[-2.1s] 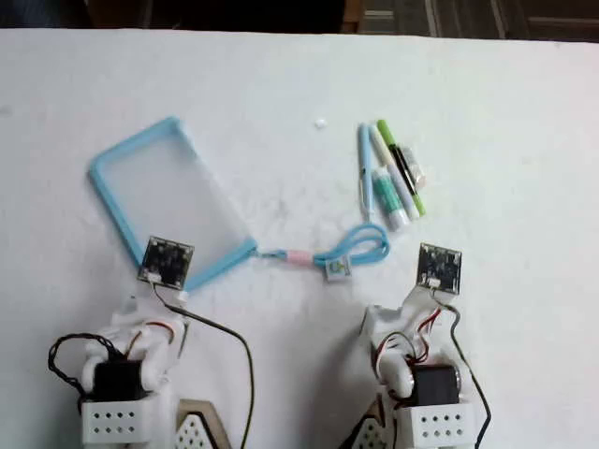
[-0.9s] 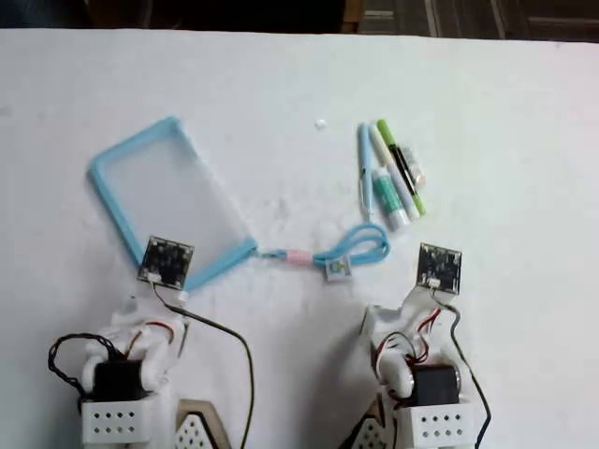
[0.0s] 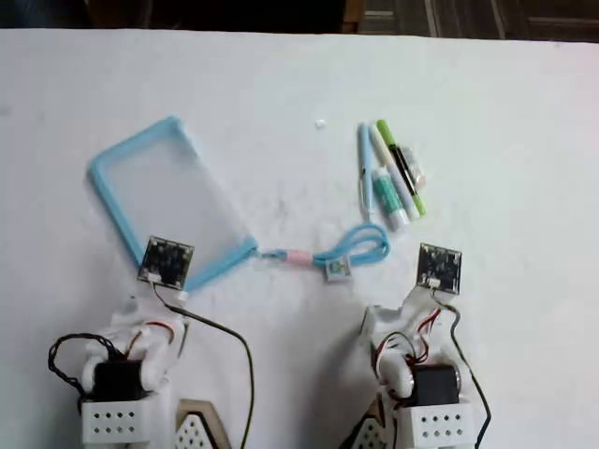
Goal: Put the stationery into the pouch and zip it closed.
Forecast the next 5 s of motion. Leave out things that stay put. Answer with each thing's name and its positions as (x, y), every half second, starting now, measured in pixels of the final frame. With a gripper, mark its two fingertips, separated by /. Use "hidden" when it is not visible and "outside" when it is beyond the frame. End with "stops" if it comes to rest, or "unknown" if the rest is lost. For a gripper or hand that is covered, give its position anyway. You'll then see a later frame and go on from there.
translucent zipper pouch with blue trim: (171, 208) (171, 208) (171, 208) (171, 208) (171, 208) (170, 207) (169, 207) (174, 208) (202, 216) (181, 248) (190, 241)
left gripper: (161, 297)/(174, 301) (157, 296)/(170, 300) (153, 295)/(167, 298) (98, 275)/(129, 277) (82, 253)/(147, 256) (82, 253)/(147, 256) (82, 253)/(147, 256) (81, 253)/(146, 257) (76, 253)/(143, 259) (24, 242)/(83, 228) (7, 256)/(67, 230)
right gripper: (373, 307)/(390, 311) (373, 301)/(392, 306) (373, 296)/(394, 300) (352, 263)/(380, 257) (281, 258)/(301, 234) (268, 244)/(284, 226) (255, 231)/(267, 217) (237, 212)/(245, 204) (195, 176)/(205, 169) (180, 178)/(189, 169) (191, 177)/(201, 168)

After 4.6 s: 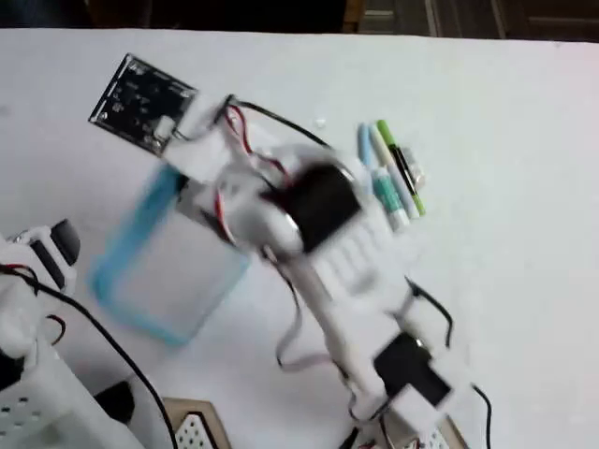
translucent zipper pouch with blue trim: (174, 255) (194, 238) (213, 220) (200, 255) (214, 242) (217, 213) (203, 237) (199, 248) (209, 240) (219, 232) (210, 214)
left gripper: (11, 239)/(68, 220) (6, 260)/(67, 232) (1, 280)/(65, 244) (0, 284)/(65, 247) (0, 284)/(65, 247) (0, 284)/(65, 247) (0, 284)/(65, 247) (20, 277)/(86, 245) (70, 257)/(139, 240) (120, 238)/(193, 236) (136, 207)/(188, 210)
right gripper: (178, 181)/(187, 171) (194, 176)/(204, 167) (211, 171)/(221, 163) (215, 202)/(225, 193) (216, 177)/(227, 169) (223, 154)/(235, 148) (215, 206)/(224, 197) (215, 232)/(223, 222) (227, 219)/(236, 210) (239, 206)/(249, 198) (238, 203)/(248, 196)

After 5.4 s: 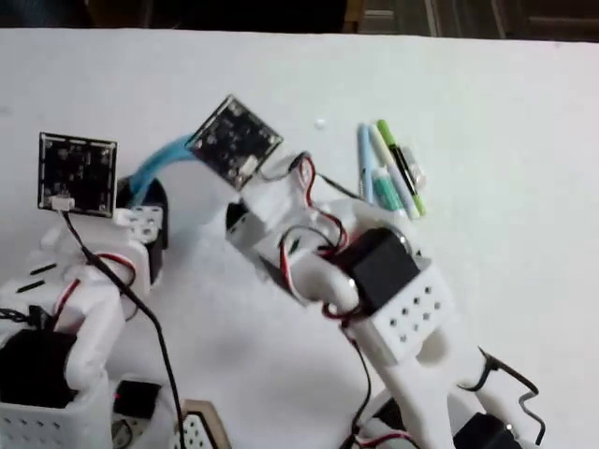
translucent zipper pouch with blue trim: (194, 194) (177, 210) (167, 216) (179, 192) (174, 207) (175, 217) (171, 215) (185, 207) (224, 171) (245, 164) (254, 170)
left gripper: (129, 177)/(153, 178) (105, 181)/(133, 191) (72, 186)/(110, 195) (19, 193)/(86, 172) (41, 202)/(102, 189) (69, 206)/(125, 206) (63, 207)/(121, 205) (52, 213)/(118, 205) (60, 221)/(128, 214) (94, 218)/(163, 211) (141, 191)/(203, 188)
right gripper: (230, 206)/(240, 198) (192, 242)/(201, 232) (160, 249)/(172, 239) (159, 173)/(182, 165) (175, 220)/(186, 209) (118, 275)/(126, 264) (102, 247)/(113, 237) (145, 172)/(159, 166) (175, 80)/(185, 80) (182, 62)/(192, 58) (186, 77)/(195, 74)

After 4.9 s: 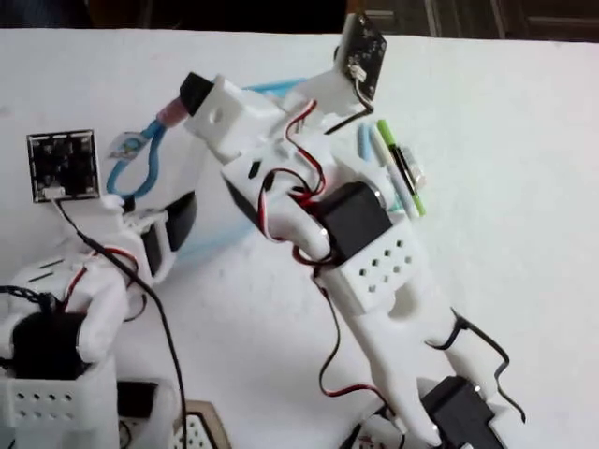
translucent zipper pouch with blue trim: (251, 169) (267, 171) (276, 172) (278, 195) (276, 222) (276, 224) (276, 224) (273, 223) (266, 222) (258, 221) (257, 221)
left gripper: (130, 195)/(195, 191) (182, 176)/(229, 181) (211, 173)/(225, 184) (150, 185)/(165, 189) (73, 191)/(87, 189) (121, 176)/(163, 168) (154, 169)/(204, 165) (176, 169)/(224, 167) (181, 179)/(213, 177) (186, 188)/(202, 186) (189, 188)/(202, 186)
right gripper: (185, 78)/(195, 74) (187, 76)/(196, 72) (196, 83)/(206, 79) (223, 139)/(232, 135) (231, 219)/(240, 213) (230, 220)/(240, 213) stops

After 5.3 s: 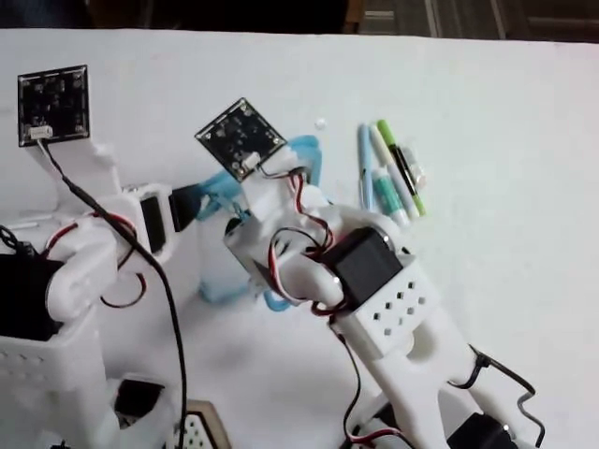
translucent zipper pouch with blue trim: (257, 221) (257, 219) (257, 217) (251, 216) (241, 215) (240, 212) (238, 212) stops
left gripper: (191, 187)/(203, 185) (192, 185)/(204, 183) (193, 183)/(205, 180) (185, 184)/(198, 184) (172, 187)/(186, 192) (184, 180)/(197, 185) (177, 181)/(190, 186) (170, 182)/(183, 187) (165, 183)/(177, 188) stops
right gripper: (227, 224)/(237, 217) (226, 220)/(235, 214) (225, 217)/(234, 211) (221, 215)/(231, 208) (231, 203)/(244, 195) (293, 165)/(310, 155) (319, 169)/(340, 161) (345, 174)/(369, 168) (364, 175)/(391, 171) (357, 162)/(381, 158) (349, 150)/(371, 146)

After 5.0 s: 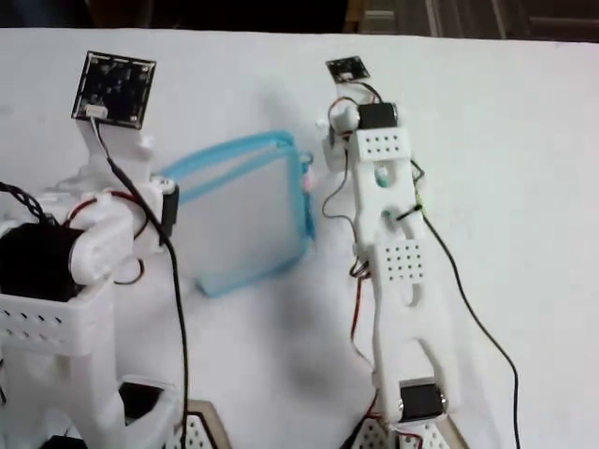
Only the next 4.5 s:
light blue pen: hidden hidden (342, 123) (369, 78) hidden hidden (356, 203) (366, 212) (384, 227) (355, 214)
right gripper: (349, 150)/(371, 146) (360, 150)/(371, 149) (333, 95)/(345, 94) (358, 65)/(378, 61) (314, 125)/(331, 120) (320, 147)/(335, 143) (338, 160)/(353, 156) (357, 166)/(372, 163) (375, 168)/(392, 164) (355, 155)/(372, 153)

